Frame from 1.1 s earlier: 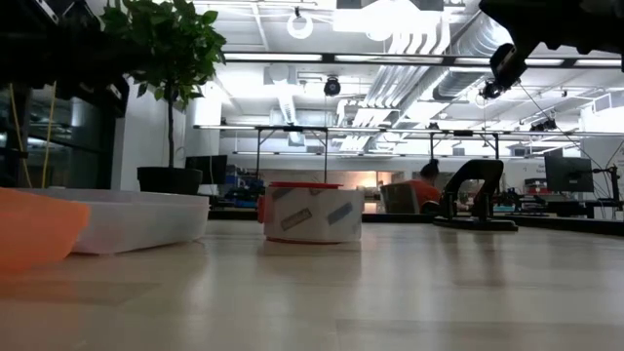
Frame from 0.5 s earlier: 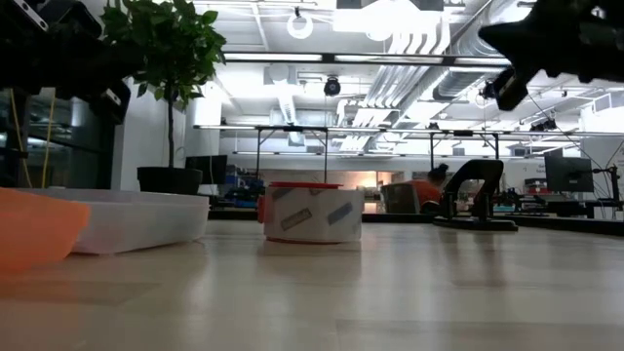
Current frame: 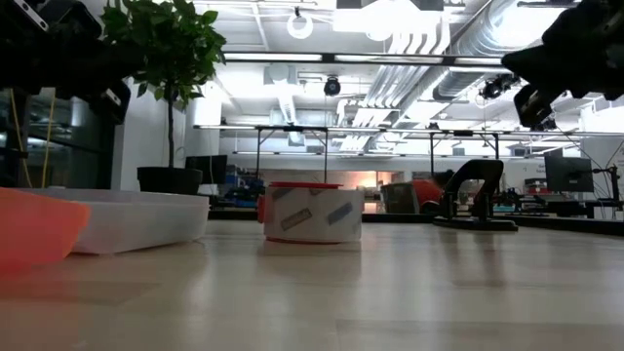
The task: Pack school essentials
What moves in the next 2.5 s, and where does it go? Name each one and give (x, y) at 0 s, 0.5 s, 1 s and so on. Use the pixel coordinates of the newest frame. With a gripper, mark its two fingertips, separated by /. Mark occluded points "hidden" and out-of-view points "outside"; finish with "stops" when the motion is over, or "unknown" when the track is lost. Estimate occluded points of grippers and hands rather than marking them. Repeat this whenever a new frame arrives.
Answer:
robot's right gripper: (501, 61)/(501, 61) (492, 92)/(492, 92) stops

